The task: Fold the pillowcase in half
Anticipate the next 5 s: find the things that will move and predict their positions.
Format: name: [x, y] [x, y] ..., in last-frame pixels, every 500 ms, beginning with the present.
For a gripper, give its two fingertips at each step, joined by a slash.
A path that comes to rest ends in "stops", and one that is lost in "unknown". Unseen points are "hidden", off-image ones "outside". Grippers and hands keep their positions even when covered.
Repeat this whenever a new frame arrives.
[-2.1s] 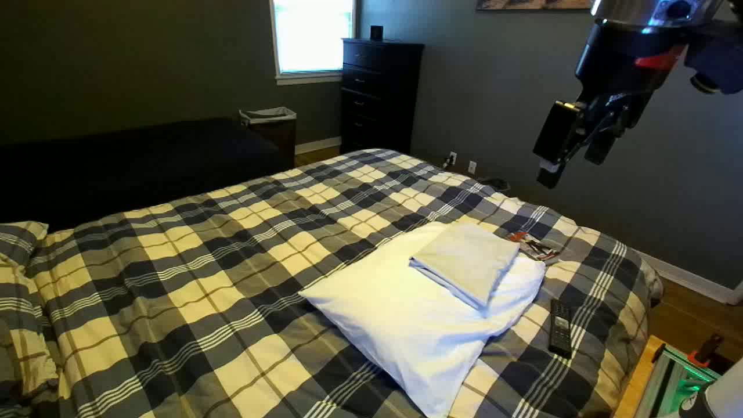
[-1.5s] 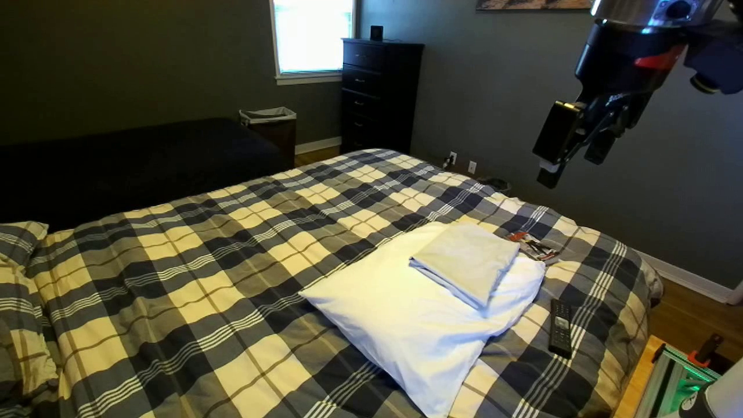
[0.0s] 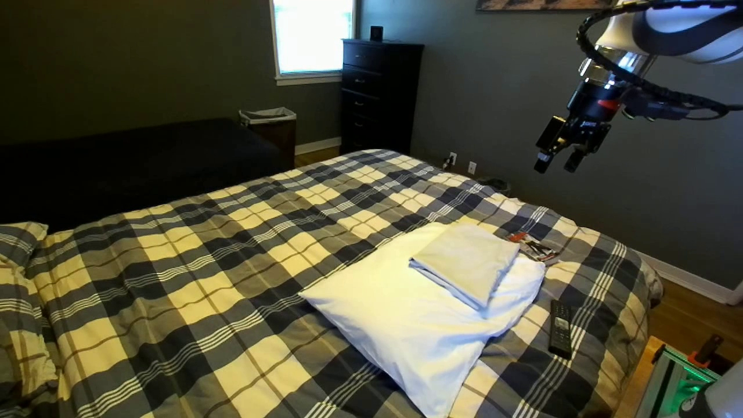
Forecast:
gripper: [568, 170]/[541, 172] [564, 179]/[542, 182] [546, 188]/[532, 194] [531, 197]/[517, 202] [529, 199]/[515, 203] [524, 203]/[511, 205] [512, 212]/[499, 212] [508, 221]/[496, 221] [508, 225]/[496, 226] [505, 229]/[493, 231] [498, 235]/[488, 234]

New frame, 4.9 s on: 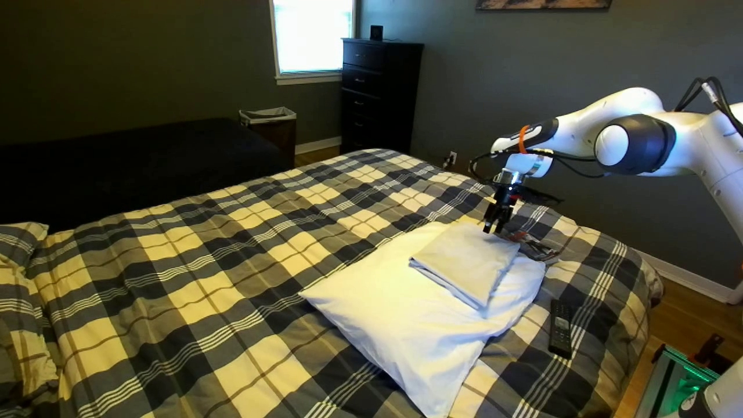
gripper: [499, 234]/[488, 234] [496, 238]/[486, 238] [494, 240]/[485, 240] [489, 240]/[486, 240] [486, 233]/[485, 233] [478, 234]/[477, 234] [477, 238]/[476, 238] [479, 243]/[478, 243] [477, 247]/[477, 246] [475, 248]/[474, 248] [466, 259]/[466, 259]

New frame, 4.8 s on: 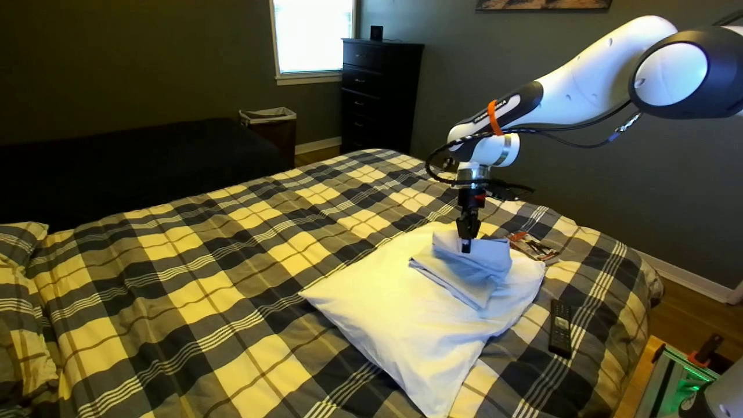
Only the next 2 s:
light grey pillowcase: [464, 265] [462, 269] [460, 273] [459, 277] [459, 281]
gripper: [469, 253]/[468, 253] [464, 266]/[463, 266] [457, 269]/[457, 269] [458, 270]/[453, 273] [460, 256]/[450, 263]

